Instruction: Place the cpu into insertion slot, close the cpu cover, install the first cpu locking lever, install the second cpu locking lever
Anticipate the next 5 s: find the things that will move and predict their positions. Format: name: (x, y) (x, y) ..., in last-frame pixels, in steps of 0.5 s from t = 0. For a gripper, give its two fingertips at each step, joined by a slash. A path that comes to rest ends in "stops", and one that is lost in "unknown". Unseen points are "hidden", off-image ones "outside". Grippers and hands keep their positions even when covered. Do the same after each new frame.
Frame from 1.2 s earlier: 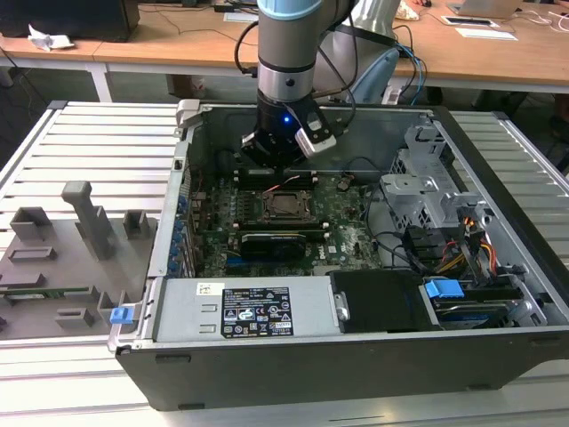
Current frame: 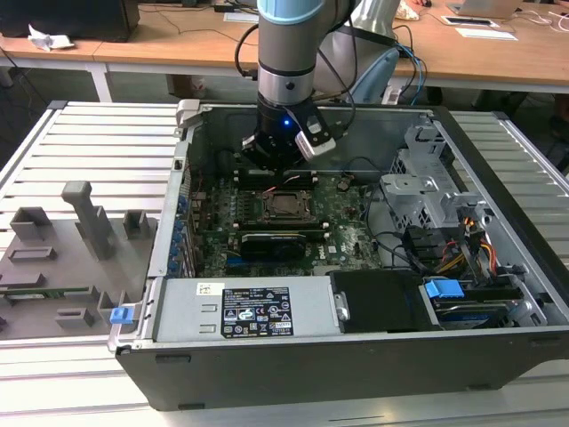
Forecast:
gripper: (278, 186)/(278, 186) (278, 186)/(278, 186) (278, 187)/(278, 187) (278, 187)/(278, 187) (279, 186)/(279, 186) (283, 185)/(283, 185) (286, 185)/(286, 185) (288, 186)/(288, 186) (289, 186)/(289, 186) (292, 186)/(291, 186) (294, 188)/(293, 188)

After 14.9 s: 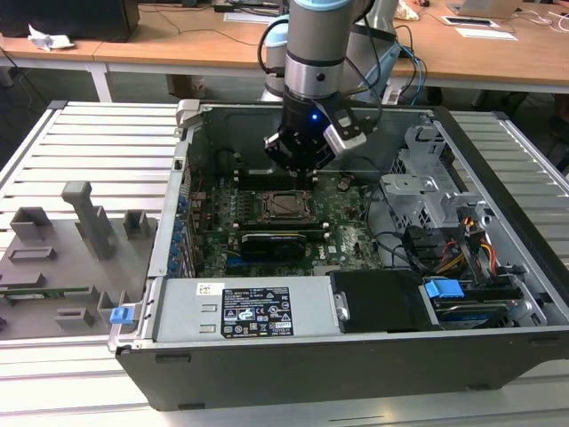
gripper: (299, 188)/(299, 188) (300, 192)/(300, 192) (301, 199)/(301, 199) (301, 204)/(301, 204) (302, 208)/(301, 208) (299, 212)/(298, 212) (287, 212)/(287, 212) (278, 213)/(277, 213) (276, 216)/(276, 216) (273, 217)/(273, 217) (271, 218)/(270, 218)

